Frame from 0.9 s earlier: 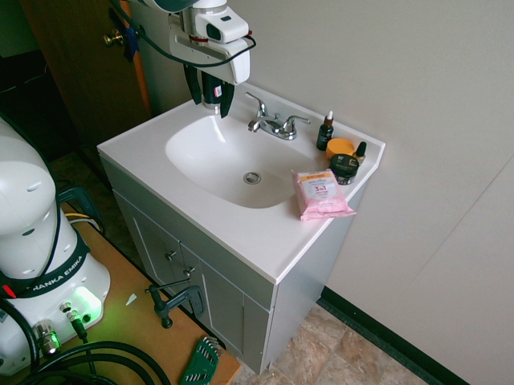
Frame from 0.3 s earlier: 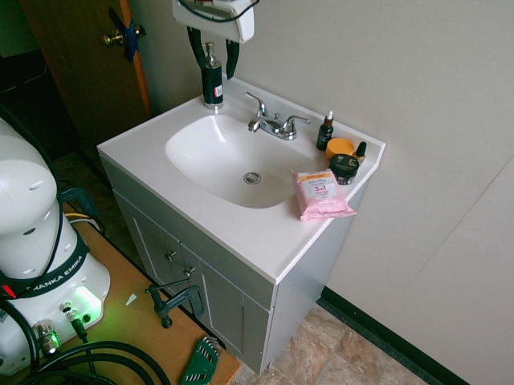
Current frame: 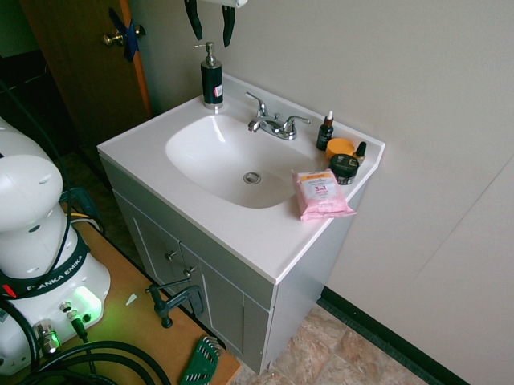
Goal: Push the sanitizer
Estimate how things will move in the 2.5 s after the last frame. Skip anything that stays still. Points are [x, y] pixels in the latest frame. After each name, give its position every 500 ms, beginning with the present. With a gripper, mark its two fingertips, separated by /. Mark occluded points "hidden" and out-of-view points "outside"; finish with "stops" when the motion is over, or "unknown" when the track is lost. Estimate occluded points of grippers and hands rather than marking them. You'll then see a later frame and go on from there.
gripper: [230, 42]/[205, 35] [225, 20]/[203, 16] [218, 25]/[206, 23] [212, 35]/[210, 35] [214, 39]/[212, 39] [212, 44]/[212, 44]

